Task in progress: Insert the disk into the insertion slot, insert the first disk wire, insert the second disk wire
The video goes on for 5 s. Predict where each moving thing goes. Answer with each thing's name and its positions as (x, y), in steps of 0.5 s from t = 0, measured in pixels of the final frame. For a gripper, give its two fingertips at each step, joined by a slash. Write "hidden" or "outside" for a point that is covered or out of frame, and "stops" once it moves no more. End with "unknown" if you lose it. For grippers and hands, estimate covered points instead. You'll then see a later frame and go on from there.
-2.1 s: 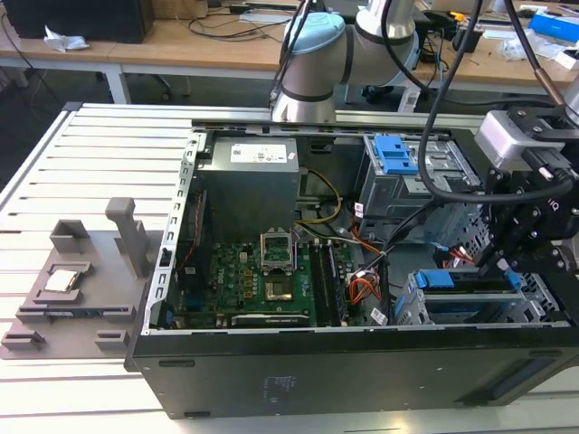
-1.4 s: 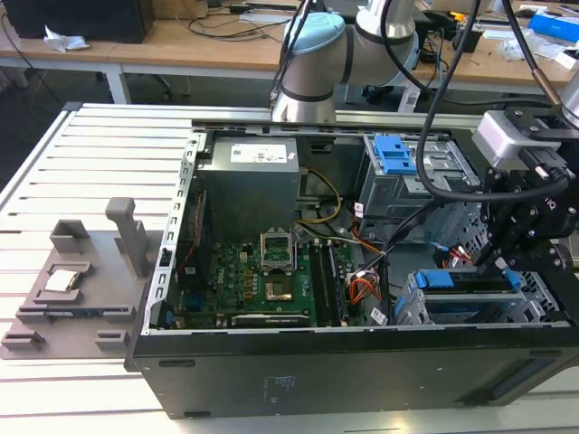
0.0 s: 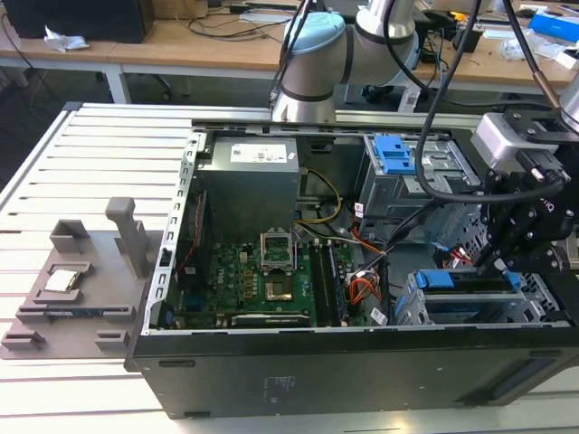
gripper: (486, 263)/(489, 268) (487, 263)/(490, 268) (486, 264)/(489, 269) (487, 264)/(490, 269) (488, 264)/(491, 269) (486, 261)/(492, 272) (492, 254)/(498, 265) (500, 249)/(502, 252) (507, 240)/(507, 240) stops

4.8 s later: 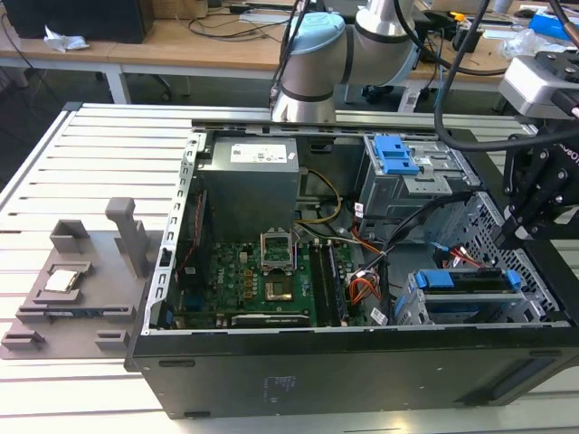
gripper: (507, 239)/(507, 240) (507, 239)/(507, 240) (499, 239)/(500, 240) (486, 240)/(486, 240) (468, 240)/(468, 240) (460, 240)/(461, 241) (453, 239)/(453, 239) (445, 226)/(446, 226) (443, 226)/(443, 227) (444, 229)/(444, 230) (453, 230)/(454, 230)

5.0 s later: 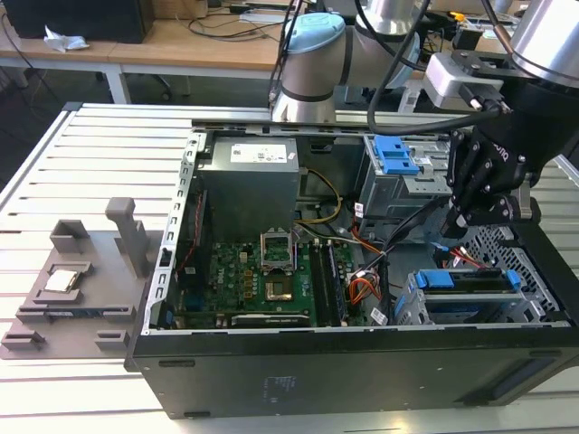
gripper: (453, 230)/(454, 230) (453, 230)/(454, 230) (450, 223)/(457, 237) (449, 222)/(458, 240) (449, 225)/(455, 243) (448, 231)/(454, 248) (443, 230)/(450, 248) (443, 238)/(450, 255) (442, 244)/(449, 260) (442, 245)/(448, 259) (445, 252)/(445, 253)

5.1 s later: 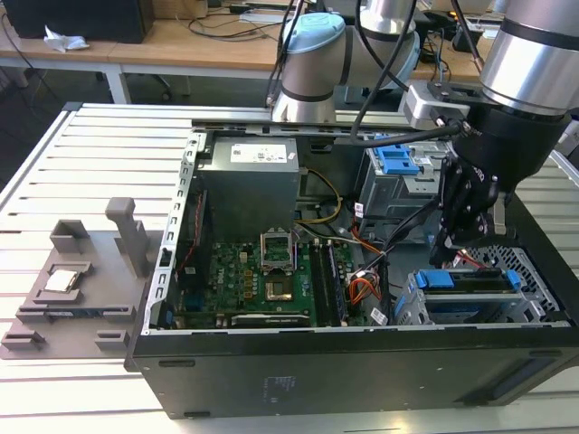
gripper: (445, 252)/(445, 253) (443, 248)/(447, 258) (437, 248)/(442, 258) (431, 249)/(435, 259) (429, 249)/(433, 259) (441, 248)/(446, 259) (443, 250)/(446, 257) (444, 253)/(445, 253) (444, 251)/(446, 256) (449, 241)/(452, 246) (448, 243)/(450, 247)

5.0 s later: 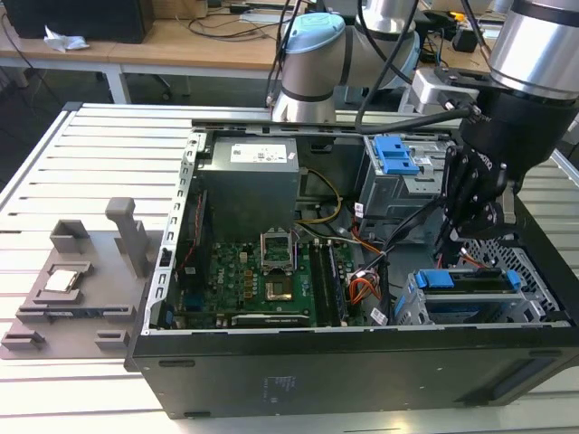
gripper: (448, 243)/(450, 247) (448, 243)/(450, 248) (446, 242)/(450, 252) (444, 246)/(448, 256) (444, 248)/(448, 257) (445, 252)/(446, 253) (446, 251)/(446, 253) (451, 246)/(452, 248) (462, 247)/(463, 249) (466, 250)/(467, 252) (468, 254)/(469, 256)

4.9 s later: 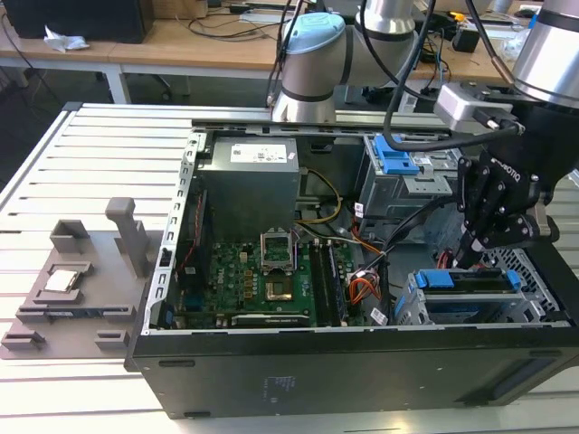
gripper: (468, 254)/(469, 256) (468, 254)/(469, 256) (471, 261)/(473, 263) (473, 266)/(474, 268) (473, 266)/(475, 268) (481, 273)/(483, 275) (482, 278)/(484, 280) (480, 275)/(486, 283) (485, 268)/(491, 276) (481, 261)/(496, 281) (475, 253)/(494, 279)

